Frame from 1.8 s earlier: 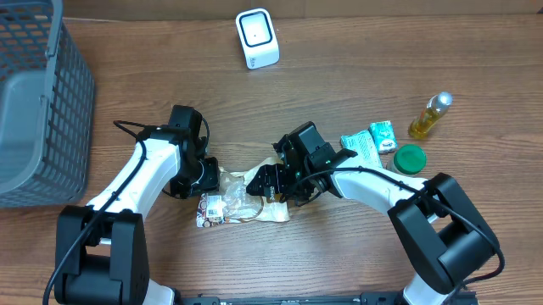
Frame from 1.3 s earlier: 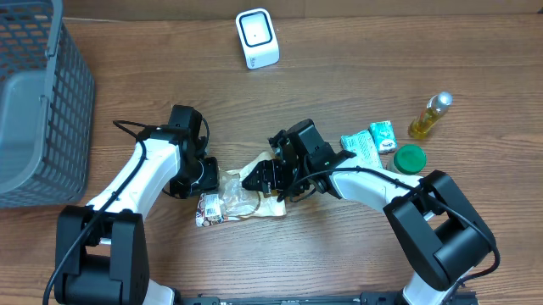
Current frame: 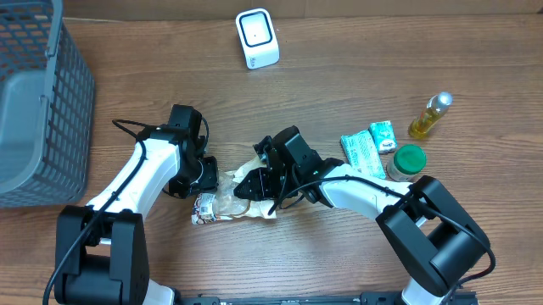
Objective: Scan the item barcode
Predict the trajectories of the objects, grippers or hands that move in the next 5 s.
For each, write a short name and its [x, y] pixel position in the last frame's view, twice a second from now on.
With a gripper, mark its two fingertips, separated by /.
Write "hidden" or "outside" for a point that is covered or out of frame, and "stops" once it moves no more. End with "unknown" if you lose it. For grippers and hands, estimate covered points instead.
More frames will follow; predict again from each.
beige snack pouch with clear window: [236, 193] [235, 193] [234, 193] [236, 194] [238, 197] [255, 196] [253, 197] [251, 201] stops
robot's left gripper: [201, 191]/[215, 188] [201, 191]/[215, 188] [199, 191]/[217, 187] [181, 162]/[210, 156] [135, 157]/[181, 146] [137, 163]/[181, 153] [141, 167]/[184, 158] stops
robot's right gripper: [237, 194]/[248, 194] [240, 194]/[244, 194] [242, 193]/[244, 192] [245, 195]/[246, 195] [246, 198]/[246, 198] [263, 196]/[263, 196] [258, 198]/[258, 198] stops

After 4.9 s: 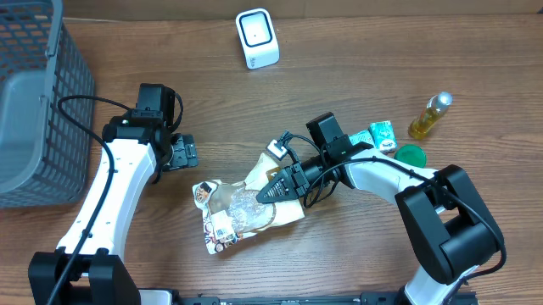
beige snack pouch with clear window: [249, 203] [261, 195] [270, 189] [273, 191] [283, 156] [288, 85] [284, 32] [269, 17] [259, 8] [252, 12] [249, 20]
robot's right gripper: [260, 200]/[260, 200] [271, 199]/[271, 199] [276, 183]/[276, 183] [281, 189]/[281, 189] [287, 166]/[287, 166] [303, 74]/[303, 74] [295, 48]/[295, 48] [274, 26]/[274, 26] [253, 6]/[253, 6] [254, 28]/[254, 28] [248, 43]/[248, 43]

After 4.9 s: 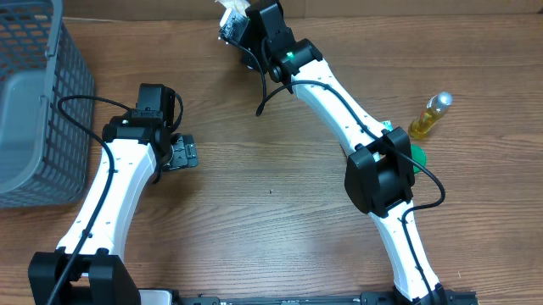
beige snack pouch with clear window: [249, 19] [246, 27] [246, 27] [267, 74] [288, 122] [295, 134] [289, 131] [293, 133] [304, 137] [313, 139] [316, 140]
robot's right gripper: [250, 41]/[250, 40] [247, 52]/[248, 51] [248, 53]/[248, 53] [255, 53]/[255, 53] [289, 115]/[289, 115] [292, 129]/[292, 129] [284, 132]/[294, 129] [277, 134]/[304, 126] [293, 124]/[333, 114] [302, 115]/[346, 109] [302, 104]/[345, 101]

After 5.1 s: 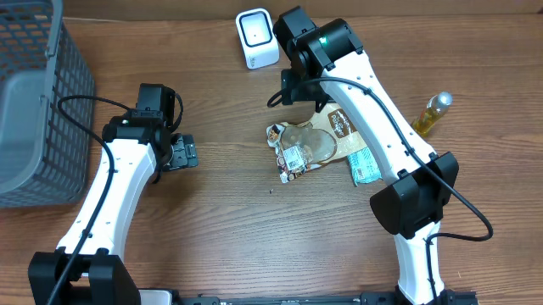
robot's left gripper: [141, 167]/[184, 158] [141, 167]/[184, 158] [141, 167]/[184, 158] [141, 167]/[184, 158] [135, 161]/[180, 151] [106, 160]/[158, 144] [110, 158]/[161, 143] [109, 161]/[160, 146] [95, 194]/[149, 176] [82, 234]/[138, 217] [101, 229]/[152, 217]

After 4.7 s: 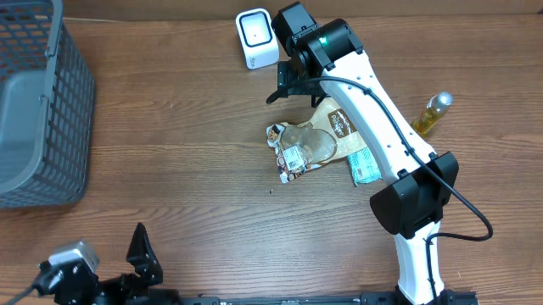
robot's left gripper: [86, 241]/[141, 225] [108, 210]/[158, 200] [121, 164]/[170, 168] [130, 164]/[177, 169] [149, 179]/[190, 175] stops
robot's right gripper: [293, 89]/[337, 88] [293, 89]/[337, 88] [293, 89]/[337, 88] [293, 89]/[337, 88] [293, 89]/[337, 88] [293, 89]/[337, 88] [293, 89]/[337, 88] [293, 89]/[337, 88] [293, 89]/[337, 88] [293, 86]/[337, 86] [298, 16]/[352, 24]

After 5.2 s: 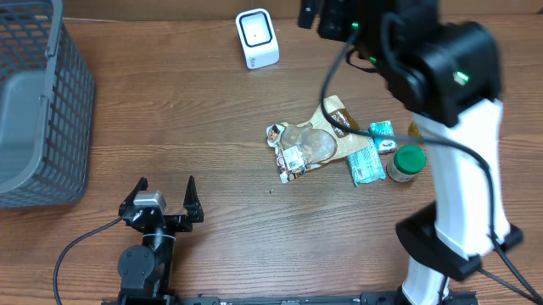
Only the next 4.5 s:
robot's right gripper: outside/[372, 6] [427, 35]/[491, 51] [457, 137]/[519, 156] [500, 196]/outside [480, 205]/[537, 233] [461, 204]/[508, 226] [445, 189]/[485, 205] [466, 162]/[502, 166] [442, 163]/[478, 161] [406, 161]/[451, 162]

